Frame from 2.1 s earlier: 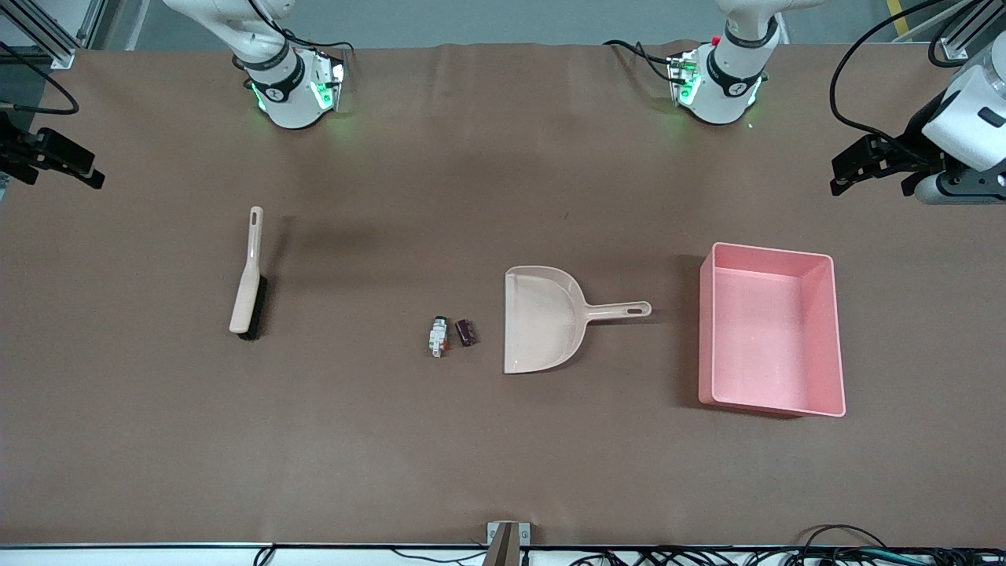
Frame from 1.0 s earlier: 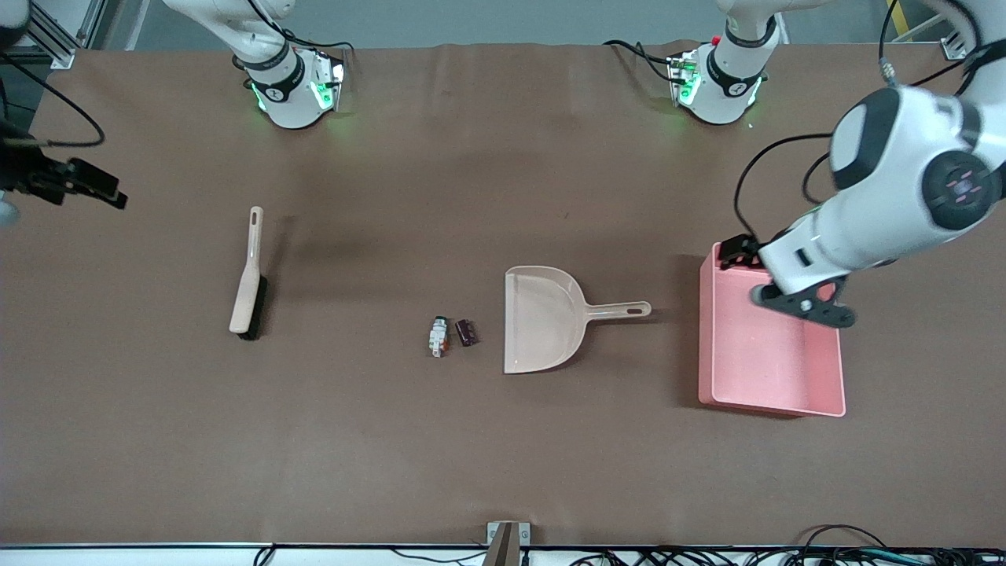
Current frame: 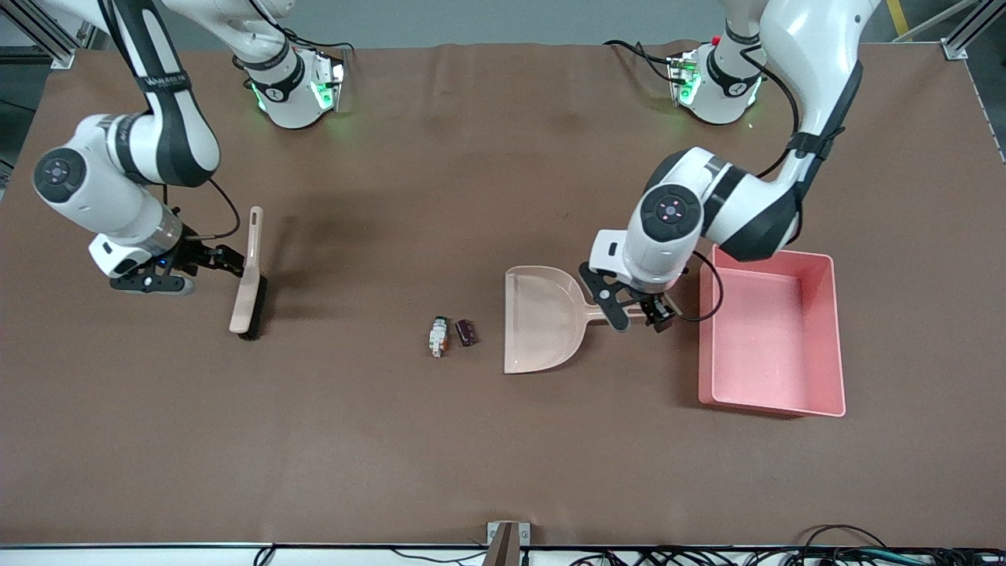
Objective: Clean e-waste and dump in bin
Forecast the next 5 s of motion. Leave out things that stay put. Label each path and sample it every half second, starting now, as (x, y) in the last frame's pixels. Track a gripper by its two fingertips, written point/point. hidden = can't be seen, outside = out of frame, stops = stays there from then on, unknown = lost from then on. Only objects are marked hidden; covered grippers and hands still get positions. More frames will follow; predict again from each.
beige hand brush: (250, 280) (250, 280) (250, 280) (250, 280) (263, 283) (288, 288) (338, 294) (377, 299) (404, 305) (424, 304) (444, 303)
white and green electronic part: (439, 336) (439, 336) (439, 336) (439, 336) (439, 336) (439, 336) (439, 336) (439, 336) (439, 336) (451, 335) (463, 333)
robot's left gripper: (624, 279)/(650, 316) (606, 279)/(619, 310) (604, 289)/(613, 317) (601, 291)/(608, 317) (599, 293)/(603, 318) (599, 298)/(602, 314) (599, 300)/(601, 314) (594, 302)/(596, 315) (588, 301)/(588, 315) stops
robot's right gripper: (197, 272)/(239, 273) (222, 283)/(262, 284) (229, 284)/(263, 285) (240, 285)/(258, 285) (253, 288)/(271, 288) (280, 294)/(298, 294) (329, 300)/(348, 301) (369, 305)/(387, 307) (395, 309)/(413, 312) (414, 310)/(432, 312) (433, 311)/(451, 313)

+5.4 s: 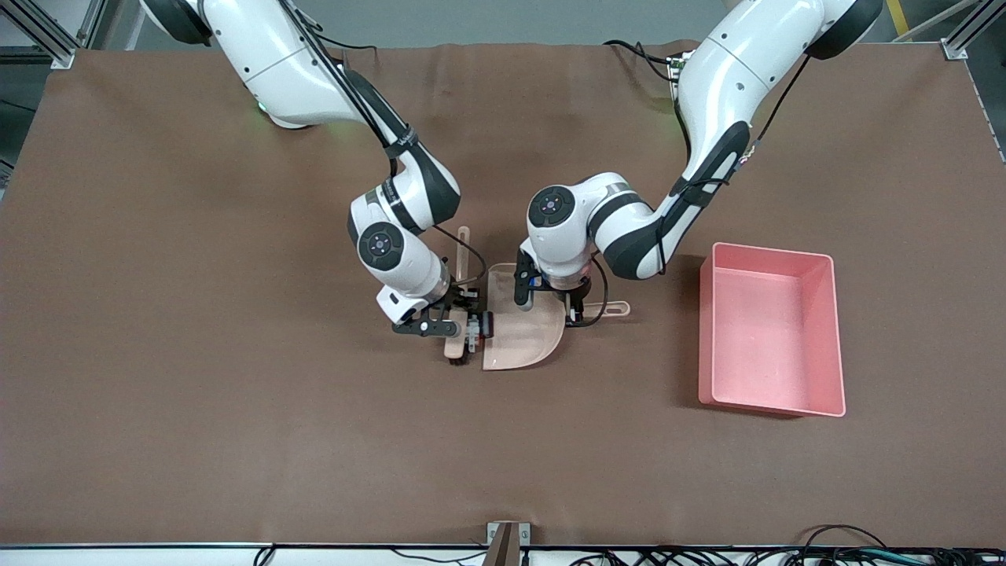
beige hand brush: (461, 302) (467, 301) (465, 302) (415, 306) (330, 313) (269, 310) (251, 302) stops
beige dustpan: (534, 316) (531, 320) (528, 325) (537, 338) (554, 356) (625, 372) (738, 373) (828, 358) (876, 338) (881, 332) (868, 341)
white and green electronic part: (473, 332) (488, 332) (499, 335) (514, 347) (535, 366) (608, 381) (722, 382) (812, 367) (862, 348) (849, 345) (790, 359)
dark brown capacitor: (486, 324) (510, 327) (534, 330) (554, 341) (573, 358) (644, 372) (755, 371) (843, 360) (894, 344) (884, 341) (827, 360)
robot's left gripper: (580, 302)/(580, 315) (577, 302)/(577, 316) (575, 307)/(575, 321) (568, 320)/(569, 334) (575, 336)/(578, 351) (670, 352)/(675, 369) (806, 358)/(815, 377) (906, 342)/(914, 361) (941, 325)/(946, 343) (948, 318)/(951, 336) (922, 333)/(922, 351)
robot's right gripper: (452, 306)/(470, 307) (478, 295)/(495, 295) (481, 297)/(498, 298) (392, 324)/(411, 326) (317, 318)/(336, 322) (257, 316)/(275, 318) (239, 308)/(257, 308) (240, 304)/(258, 305) (232, 307)/(259, 308) (187, 307)/(231, 306) (139, 248)/(189, 247)

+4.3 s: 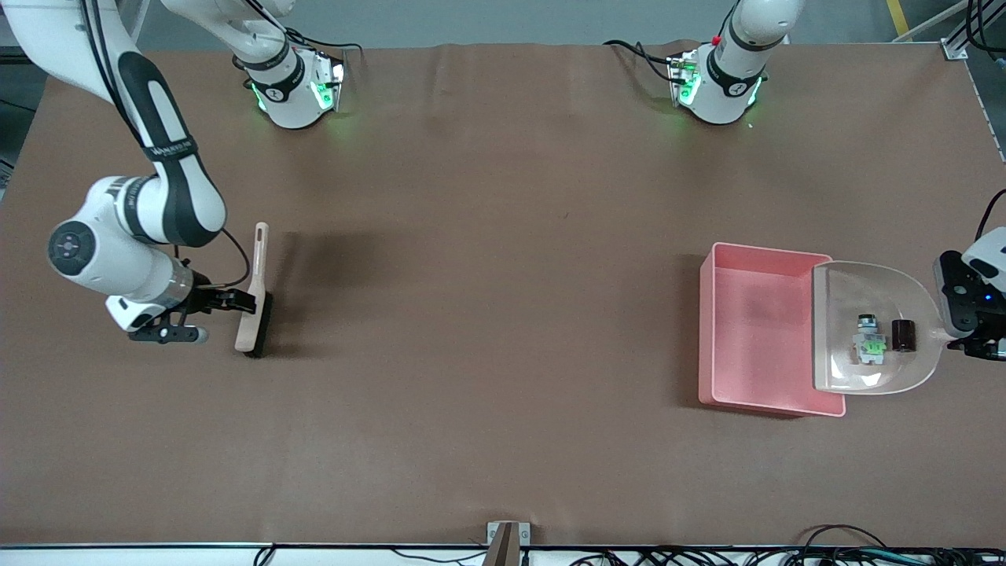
beige dustpan: (885, 329) (872, 338) (859, 347) (833, 353) (776, 355) (668, 338) (585, 327) (562, 325) (566, 324) stops
white and green electronic part: (869, 340) (811, 354) (752, 369) (718, 377) hidden hidden (718, 377) stops
dark brown capacitor: (904, 335) (847, 353) (790, 372) (758, 382) hidden hidden (762, 384) stops
robot's left gripper: (954, 320)/(957, 338) (932, 325)/(934, 343) (925, 341)/(925, 358) (911, 352)/(908, 369) (846, 351)/(845, 371) (721, 334)/(722, 353) (629, 321)/(629, 338) (604, 316)/(602, 331) (615, 310)/(616, 324) (614, 301)/(615, 316) (613, 292)/(616, 323)
robot's right gripper: (209, 309)/(250, 309) (145, 272)/(194, 271) (133, 216)/(186, 214) (79, 211)/(139, 210) (62, 193)/(123, 193) (49, 200)/(112, 201) (40, 206)/(104, 207) (36, 208)/(100, 210) stops

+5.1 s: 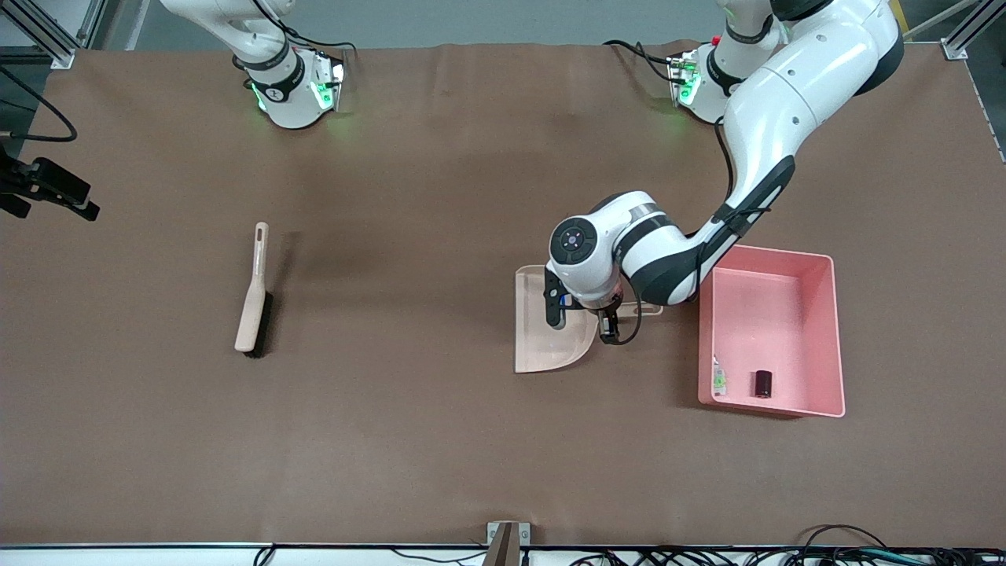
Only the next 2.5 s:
robot's left gripper: (613, 292)/(617, 327) (643, 308)/(667, 349) (711, 331)/(767, 352) (792, 315)/(858, 319) (850, 246)/(921, 248) (850, 190)/(916, 192)

